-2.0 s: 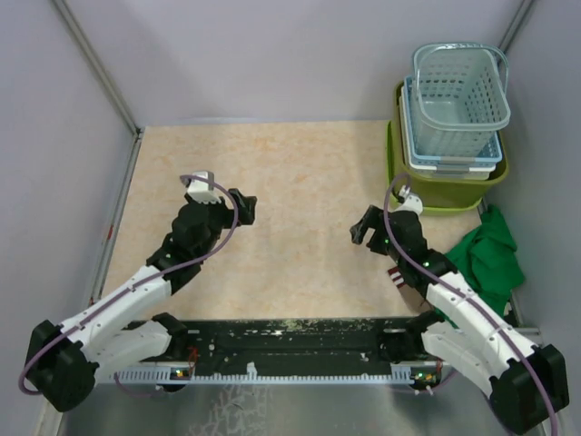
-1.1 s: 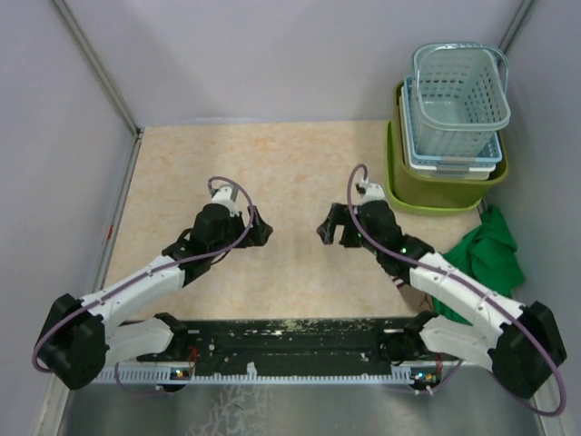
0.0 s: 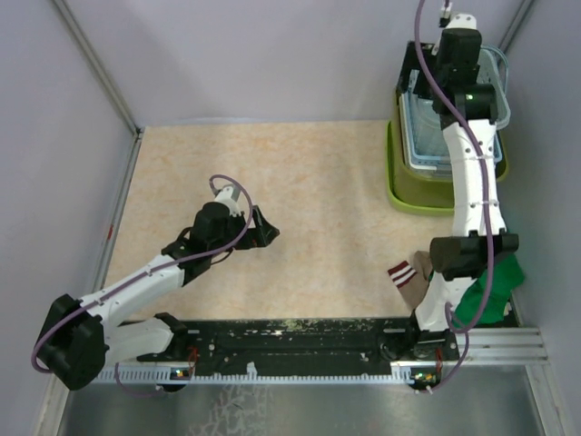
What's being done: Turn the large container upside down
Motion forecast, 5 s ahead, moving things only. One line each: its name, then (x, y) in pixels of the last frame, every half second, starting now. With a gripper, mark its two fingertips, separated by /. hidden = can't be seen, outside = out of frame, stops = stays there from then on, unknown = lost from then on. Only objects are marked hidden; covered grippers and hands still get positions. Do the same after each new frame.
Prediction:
large teal perforated basket: (458, 102) (458, 103) (466, 89) (426, 62) (291, 198) (298, 210) (300, 212) (300, 215) (300, 227) stops
robot's left gripper: (254, 233)/(278, 231) (257, 235)/(281, 233) (258, 230)/(282, 229) (246, 215)/(271, 211) (167, 186)/(185, 165) (192, 189)/(218, 171) (249, 193)/(272, 186) (314, 230)/(321, 241) (278, 190)/(297, 203) (272, 206)/(296, 210) (271, 208)/(294, 208)
robot's right gripper: (403, 80)/(441, 84) (417, 99)/(417, 99) (426, 87)/(427, 87) (429, 69)/(430, 69) (282, 191)/(283, 190) (278, 230)/(289, 222) (307, 212)/(332, 203) (390, 188)/(421, 192) (358, 193)/(390, 189) (326, 229)/(351, 220) (327, 233)/(351, 225)

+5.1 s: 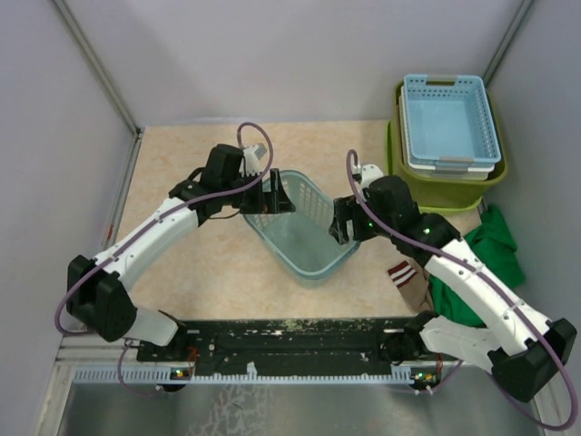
large teal perforated basket: (300, 227) (293, 225) (252, 220) (241, 214) (256, 212) (288, 206) (302, 209) (303, 214) (303, 214) (303, 214) (299, 211)
robot's left gripper: (270, 209)/(293, 208) (269, 183)/(293, 183) (271, 155)/(297, 157) (262, 212)/(289, 221) (279, 222)/(281, 223) (298, 191)/(300, 191) (292, 202)/(300, 193) (256, 174)/(282, 176) (261, 191)/(286, 205) (269, 205)/(283, 213) (272, 208)/(277, 211)
robot's right gripper: (331, 229)/(356, 221) (324, 228)/(347, 223) (309, 227)/(331, 222) (360, 203)/(387, 207) (358, 203)/(386, 207) (385, 189)/(415, 195) (391, 190)/(421, 196) (389, 191)/(420, 198) (382, 191)/(413, 197) stops

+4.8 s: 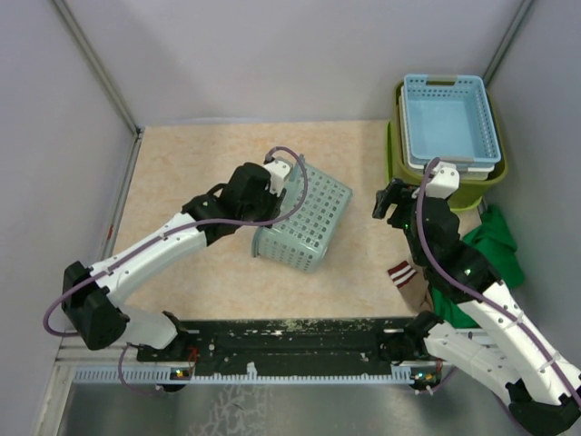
large teal perforated basket: (302, 214) (295, 207) (283, 202) (272, 202) (272, 204) (273, 205) (242, 184) (187, 160) (158, 152) (153, 151) (153, 151)
robot's left gripper: (272, 208)/(279, 212) (262, 200)/(267, 201) (240, 200)/(242, 199) (219, 205)/(232, 195) (224, 156)/(252, 158) (286, 200)/(310, 211) (255, 186)/(265, 188) (181, 150)/(195, 148) (148, 142)/(164, 138) (146, 139)/(168, 134) (263, 167)/(290, 174)
robot's right gripper: (381, 191)/(410, 197) (381, 191)/(411, 197) (383, 192)/(413, 197) (383, 192)/(413, 198) (373, 194)/(403, 199) (381, 192)/(410, 198) (381, 192)/(410, 198) (382, 194)/(411, 200) (383, 196)/(412, 202) (378, 191)/(408, 197) (405, 130)/(441, 135)

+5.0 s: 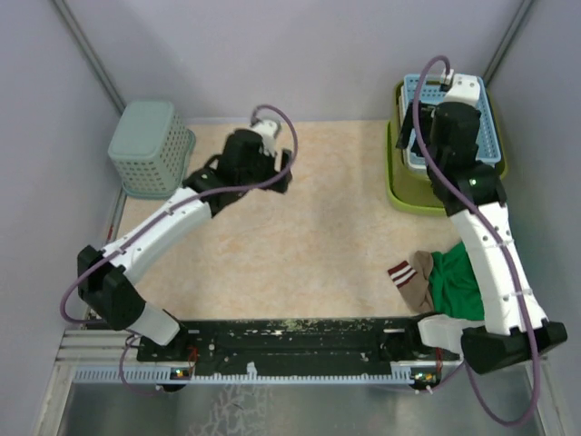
light blue shallow basket: (451, 123) (452, 121) (455, 113) (448, 98) (315, 124) (263, 167) (240, 183) (243, 197) (259, 207) (272, 214) (276, 217)
robot's left gripper: (265, 169)/(291, 177) (287, 229)/(312, 236) (293, 233)/(318, 240) (280, 208)/(309, 214) (201, 175)/(231, 166) (162, 193)/(186, 172) (169, 193)/(194, 173) (169, 193)/(195, 174) (187, 190)/(216, 177) (207, 190)/(237, 184) (245, 212)/(276, 217)
robot's right gripper: (405, 129)/(441, 134) (405, 128)/(423, 130) (417, 127)/(418, 127) (446, 99)/(447, 99) (327, 129)/(328, 129) (272, 168)/(273, 168) (253, 170)/(253, 170) (258, 189)/(258, 190) (286, 201)/(288, 213) (296, 211)/(317, 226) (332, 232)/(358, 239)

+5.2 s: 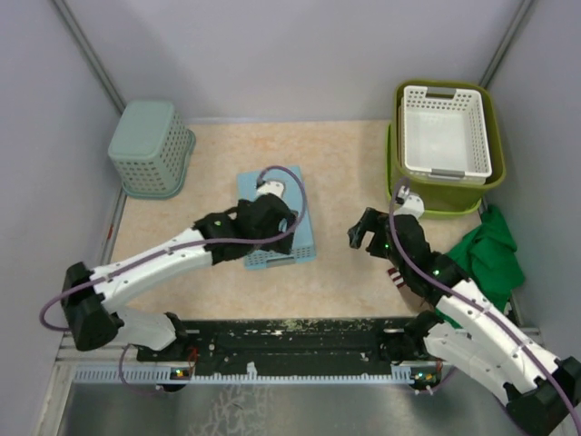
large teal perforated basket: (153, 151) (153, 151) (147, 149) (139, 147) stops
light blue shallow basket: (276, 217) (275, 216) (249, 202) (212, 184) (212, 183) (212, 183) (215, 177) (217, 159) (215, 155) (213, 154) (203, 153)
robot's left gripper: (257, 232)/(289, 239) (285, 241)/(310, 247) (235, 217)/(257, 216) (228, 203)/(251, 205) (237, 210)/(261, 214) (210, 236)/(233, 225) (206, 212)/(226, 199) (194, 185)/(217, 174) (218, 171)/(243, 166) (253, 182)/(278, 182) (228, 176)/(253, 173)
robot's right gripper: (351, 230)/(379, 237) (397, 220)/(429, 233) (398, 221)/(430, 234) (398, 221)/(430, 234) (398, 221)/(430, 234) (392, 219)/(424, 231) (397, 222)/(428, 234) (404, 228)/(436, 242) (401, 225)/(432, 238) (392, 222)/(423, 234) (395, 222)/(426, 235)

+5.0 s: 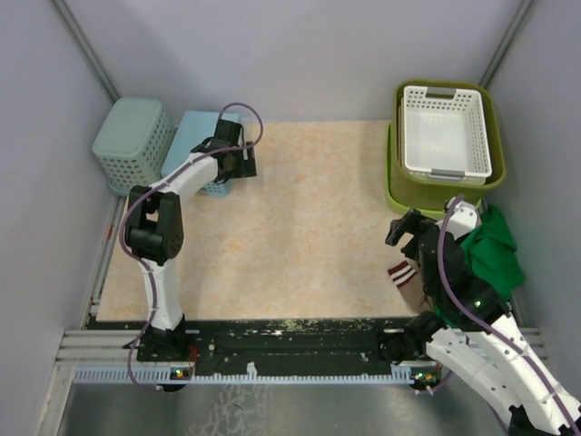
white shallow basket: (446, 133) (446, 133) (446, 133) (447, 130) (447, 112) (399, 98) (272, 155) (267, 198) (281, 210) (300, 216) (315, 230)
robot's left gripper: (228, 177)/(252, 174) (263, 169)/(291, 172) (276, 223)/(302, 228) (276, 222)/(303, 227) (275, 219)/(301, 224) (220, 186)/(248, 179) (172, 186)/(199, 170) (185, 192)/(211, 178) (200, 192)/(226, 183) (213, 193)/(237, 187) (220, 196)/(244, 192)
robot's right gripper: (394, 221)/(426, 233) (407, 148)/(445, 159) (405, 130)/(422, 132) (407, 140)/(407, 140) (439, 108)/(440, 108) (390, 105)/(391, 105) (276, 165)/(277, 165) (277, 191)/(277, 192) (301, 205)/(301, 205) (319, 206)/(332, 220) (327, 229)/(352, 236)

